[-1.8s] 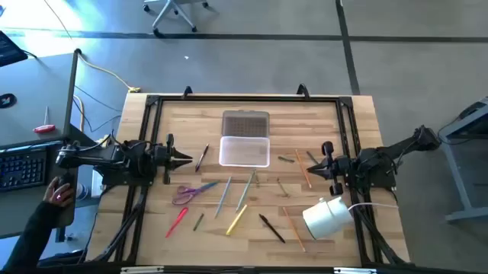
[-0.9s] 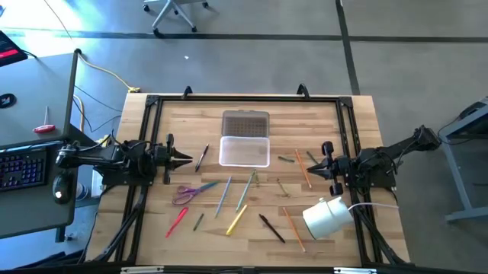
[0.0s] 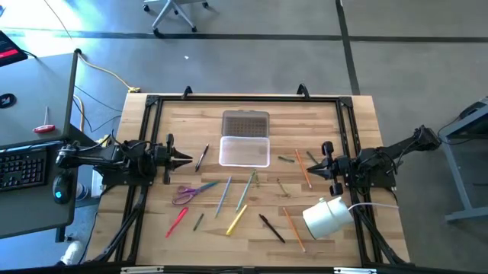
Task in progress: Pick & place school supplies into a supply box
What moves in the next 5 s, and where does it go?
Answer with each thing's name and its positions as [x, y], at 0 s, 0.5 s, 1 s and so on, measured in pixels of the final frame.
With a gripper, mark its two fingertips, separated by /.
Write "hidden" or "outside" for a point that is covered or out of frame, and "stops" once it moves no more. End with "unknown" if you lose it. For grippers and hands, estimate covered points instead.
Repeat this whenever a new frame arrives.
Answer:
robot's left gripper: [192, 158]/[192, 162] [192, 158]/[192, 162] [192, 158]/[192, 162] [192, 158]/[192, 162] [192, 155]/[192, 159] [190, 146]/[191, 149] [189, 140]/[190, 143] [185, 134]/[187, 137] [175, 119]/[177, 121] [173, 117]/[176, 120] [172, 116]/[175, 119]
robot's right gripper: [307, 171]/[307, 171] [307, 171]/[307, 171] [307, 171]/[307, 171] [307, 171]/[307, 171] [307, 171]/[307, 171] [306, 164]/[306, 164] [313, 164]/[313, 164] [314, 140]/[315, 139] [305, 139]/[311, 132] [306, 147]/[311, 142] [312, 157]/[318, 153]

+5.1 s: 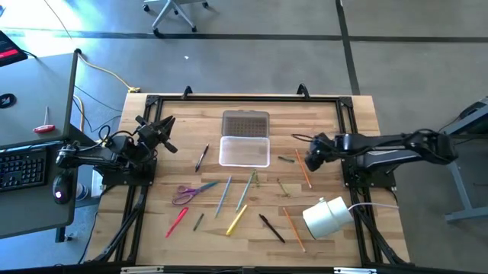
dark gray crayon: hidden hidden hidden [291, 143] hidden hidden [246, 164] stops
robot's right gripper: [313, 158]/[320, 154] [313, 158]/[318, 154] [306, 156]/[306, 156] [278, 134]/[278, 133] [249, 146]/[249, 144] [261, 144]/[261, 143] [280, 165]/[281, 159] [283, 159]/[284, 153] [282, 161]/[283, 155] [281, 157]/[281, 156] [264, 147]/[264, 147]

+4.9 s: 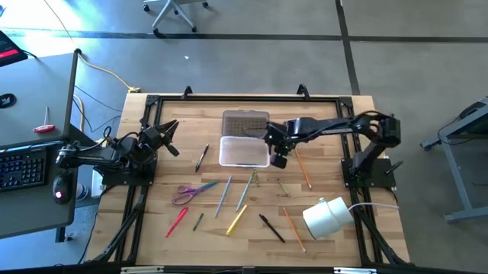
orange pencil: [303, 169] [303, 169] [303, 169] [303, 169] [303, 169] [303, 169] [305, 168] [309, 167] [292, 149] [253, 133] [253, 147]
robot's right gripper: [274, 150]/[274, 149] [244, 149]/[244, 149] [255, 151]/[255, 151] [256, 147]/[257, 146] [255, 142]/[257, 135] [294, 159]/[298, 153] [299, 159]/[304, 155] [299, 158]/[299, 157] [287, 148]/[287, 148] [245, 128]/[245, 128] [242, 144]/[242, 144]

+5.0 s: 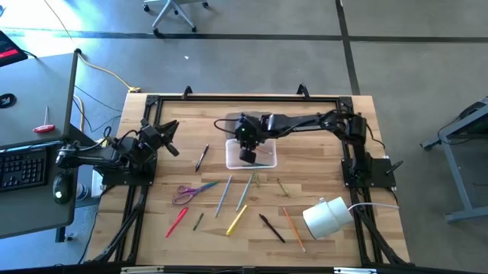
robot's left gripper: [176, 120]/[178, 123] [175, 112]/[182, 118] [194, 124]/[201, 128] [202, 142]/[209, 146] [200, 146]/[208, 150] [199, 148]/[207, 151] [202, 149]/[204, 150] [210, 146]/[211, 147] [237, 143]/[238, 145] [261, 154]/[261, 157] [261, 154]/[261, 161]
robot's right gripper: [242, 144]/[242, 144] [240, 148]/[241, 144] [239, 145]/[239, 140] [239, 145]/[239, 139] [238, 144]/[237, 139] [238, 144]/[237, 139] [237, 146]/[236, 140] [240, 141]/[240, 135] [256, 138]/[256, 133] [266, 131]/[267, 126] [270, 132]/[271, 126]

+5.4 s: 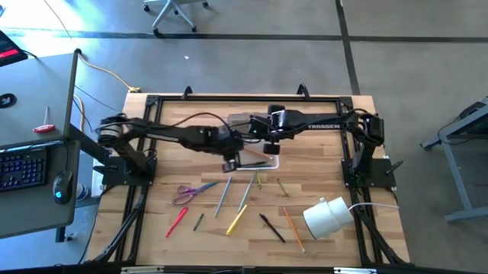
dark gray crayon: [254, 167] [254, 167] [254, 167] [254, 167] [254, 167] [254, 167] [254, 167] [254, 167] [250, 167] [246, 167] [244, 167]
orange pencil: [254, 152] [254, 152] [254, 152] [254, 152] [254, 152] [254, 152] [254, 152] [254, 152] [251, 154] [247, 156] [245, 157]
purple-handled scissors: [193, 193] [193, 193] [193, 193] [194, 190] [201, 185] [215, 165] [238, 152] [251, 150] [249, 151] [241, 155] [237, 157]
robot's left gripper: [236, 148]/[237, 153] [180, 178]/[181, 184] [181, 183]/[181, 188] [183, 183]/[183, 188] [188, 182]/[188, 183] [201, 160]/[201, 160] [227, 146]/[227, 146] [243, 143]/[243, 143] [235, 142]/[235, 145] [225, 143]/[222, 148] [220, 132]/[219, 136]
robot's right gripper: [270, 131]/[271, 126] [266, 131]/[266, 125] [260, 133]/[260, 128] [259, 134]/[259, 129] [259, 134]/[259, 128] [265, 136]/[266, 130] [274, 123]/[277, 117] [283, 115]/[287, 110] [285, 118]/[289, 112] [285, 119]/[288, 113] [280, 129]/[283, 123]

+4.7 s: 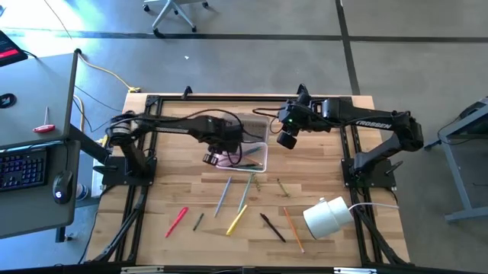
yellow-green crayon: [283, 187] [283, 187] [283, 187] [283, 187] hidden hidden hidden hidden hidden hidden [254, 158]
robot's left gripper: [223, 141]/[221, 146] [218, 128]/[217, 132] [217, 128]/[217, 132] [219, 127]/[219, 131] [221, 127]/[220, 131] [221, 127]/[221, 131] [223, 125]/[223, 129] [223, 125]/[223, 129] [223, 123]/[223, 127] [223, 123]/[223, 127] [217, 126]/[218, 130]
robot's right gripper: [283, 123]/[286, 117] [276, 141]/[279, 135] [279, 169]/[282, 164] [278, 185]/[281, 180] [279, 183]/[282, 179] [279, 171]/[280, 170] [246, 149]/[246, 148] [250, 158]/[251, 156] [254, 169]/[255, 164] [257, 180]/[259, 176] [256, 187]/[259, 183]

